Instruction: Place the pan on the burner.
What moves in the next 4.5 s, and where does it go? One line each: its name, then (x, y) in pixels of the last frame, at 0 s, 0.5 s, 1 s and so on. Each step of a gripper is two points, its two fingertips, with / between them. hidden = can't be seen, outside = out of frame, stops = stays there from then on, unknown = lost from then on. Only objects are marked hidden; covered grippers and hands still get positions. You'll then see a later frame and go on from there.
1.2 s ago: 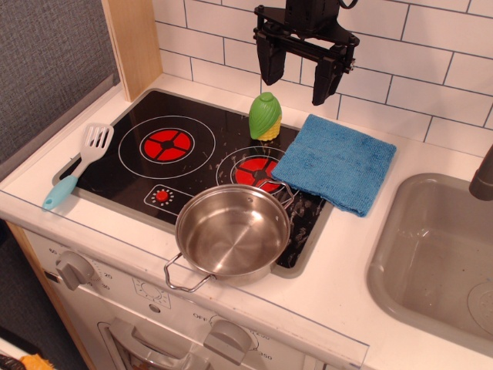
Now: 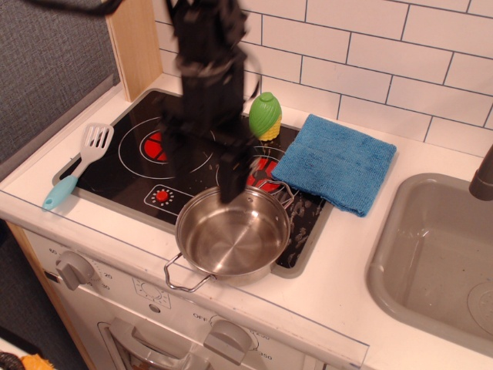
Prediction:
steel pan with two handles: (233, 235) (233, 235) (236, 237) (241, 238) (204, 186) (166, 132) (169, 121) (175, 119) (182, 121) (183, 121)
black robot gripper: (180, 177)/(228, 200) (161, 210)/(209, 234) (173, 226)/(196, 239) (184, 228)/(195, 234) (149, 177)/(160, 180) (115, 124)/(126, 127) (120, 115)/(131, 117) (127, 116)/(143, 119) (133, 105)/(166, 111) (145, 85)/(189, 97)

